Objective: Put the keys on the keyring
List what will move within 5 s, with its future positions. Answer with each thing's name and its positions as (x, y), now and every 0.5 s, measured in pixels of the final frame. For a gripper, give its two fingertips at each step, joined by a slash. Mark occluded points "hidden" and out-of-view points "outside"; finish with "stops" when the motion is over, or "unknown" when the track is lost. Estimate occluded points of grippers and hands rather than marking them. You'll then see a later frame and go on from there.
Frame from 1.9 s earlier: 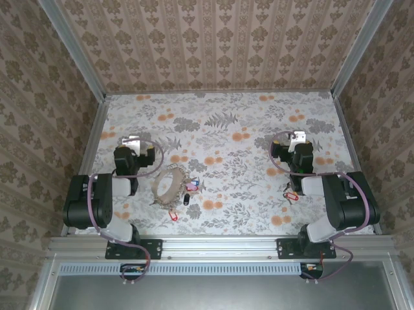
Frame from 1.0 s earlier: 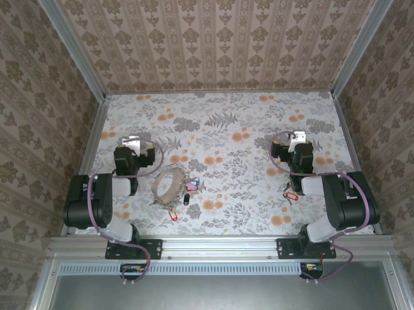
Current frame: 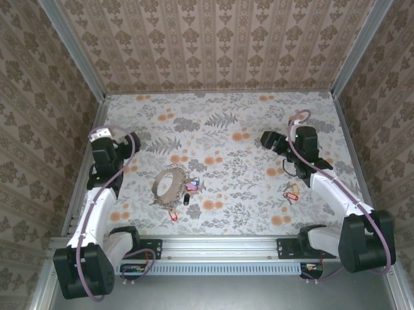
large metal keyring with tagged keys: (169, 187) (169, 187) (171, 186) (179, 183) (194, 176) (198, 175) (202, 173) (205, 172) (208, 167) (216, 147) (219, 135)
robot's left gripper: (109, 146)/(130, 135) (142, 178)/(156, 168) (151, 190)/(165, 181) (161, 187)/(175, 181) (177, 176)/(190, 172) (181, 172)/(194, 168) (185, 172)/(197, 168) (188, 171)/(200, 168) (184, 171)/(198, 167) (172, 147)/(187, 141) (190, 124)/(198, 121)
robot's right gripper: (263, 135)/(277, 140) (227, 162)/(236, 164) (211, 168)/(220, 170) (209, 171)/(218, 172) (211, 168)/(220, 170) (216, 164)/(225, 168) (212, 163)/(219, 166) (211, 162)/(216, 165) (213, 160)/(214, 161) (230, 138)/(230, 138) (232, 127)/(232, 127)

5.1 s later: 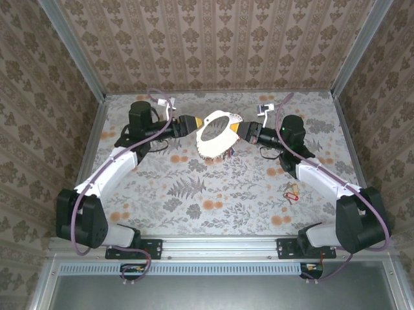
large metal keyring with tagged keys: (219, 134) (218, 132) (217, 129) (216, 125) (216, 122) (217, 119) (221, 123) (221, 122) stops
robot's left gripper: (194, 125)/(201, 123) (205, 124)/(206, 124) (208, 125)/(209, 125) (207, 125)/(207, 125) (204, 115)/(204, 115) (212, 119)/(212, 120) (215, 121)/(215, 121) (215, 120)/(215, 120) (215, 120)/(215, 120) (215, 119)/(215, 119) (214, 116)/(214, 116)
robot's right gripper: (231, 126)/(232, 127) (231, 124)/(231, 124) (230, 121)/(230, 121) (234, 123)/(237, 124) (250, 136)/(256, 133) (232, 154)/(237, 149) (224, 147)/(227, 142) (224, 146)/(226, 143) (223, 144)/(225, 141) (222, 142)/(225, 139) (225, 138)/(225, 138)

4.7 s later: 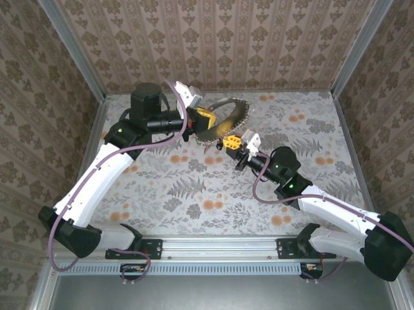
robot's right gripper: (223, 140)/(224, 139) (226, 137)/(226, 137) (225, 153)/(228, 147) (226, 154)/(228, 152) (214, 157)/(216, 154) (219, 147)/(221, 144) (222, 148)/(224, 145) (219, 155)/(221, 152) (218, 152)/(221, 149) (216, 149)/(219, 146) (219, 148)/(221, 145)

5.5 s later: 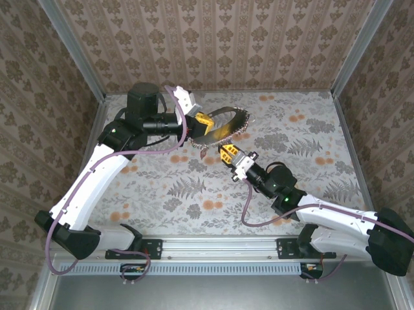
large metal keyring with tagged keys: (220, 127) (221, 126) (221, 126) (220, 126) (220, 126) (219, 125) (218, 125) (215, 125) (213, 127) stops
robot's left gripper: (213, 124)/(213, 124) (213, 124)/(213, 124) (213, 124)/(213, 124) (214, 124)/(214, 124) (213, 124)/(213, 124) (213, 123)/(213, 123) (212, 123)/(212, 123) (208, 120)/(208, 120) (201, 126)/(201, 126) stops
robot's right gripper: (221, 149)/(224, 146) (221, 149)/(223, 146) (220, 147)/(222, 144) (217, 146)/(220, 142) (218, 144)/(222, 140) (219, 142)/(222, 140) (220, 141)/(221, 140) (221, 141)/(222, 141) (226, 142)/(227, 141) (228, 147)/(230, 145) (222, 157)/(224, 154)

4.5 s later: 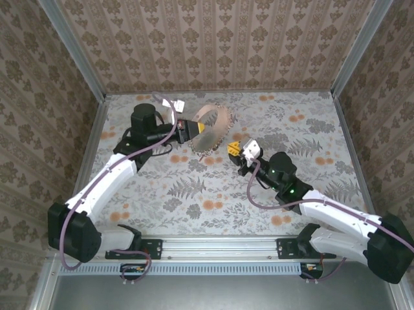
robot's right gripper: (228, 147)/(229, 145) (223, 157)/(224, 154) (219, 158)/(221, 154) (215, 155)/(217, 151) (214, 151)/(217, 148) (213, 149)/(216, 145) (211, 146)/(213, 143) (211, 144)/(214, 141) (214, 141)/(216, 139) (212, 140)/(215, 138) (215, 137)/(215, 137)

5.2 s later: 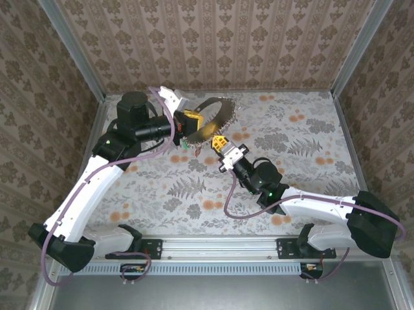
large metal keyring with tagged keys: (209, 121) (210, 117) (211, 119) (212, 120) (213, 122) (213, 123) (215, 125) (228, 154) (221, 174) (219, 180) (218, 177)
robot's left gripper: (202, 118)/(202, 118) (199, 115)/(200, 115) (201, 118)/(202, 118) (201, 119)/(202, 119) (202, 119)/(202, 119) (202, 121)/(202, 121) (199, 123)/(201, 121) (195, 137)/(201, 135) (190, 145)/(197, 145) (193, 148)/(199, 153) (210, 166)/(211, 173)
robot's right gripper: (215, 137)/(215, 137) (220, 133)/(220, 132) (221, 135)/(222, 135) (223, 134)/(224, 134) (227, 133)/(228, 133) (228, 135)/(228, 135) (231, 131)/(231, 130) (232, 139)/(233, 139) (224, 165)/(224, 164) (218, 178)/(218, 177) (223, 176)/(223, 176)

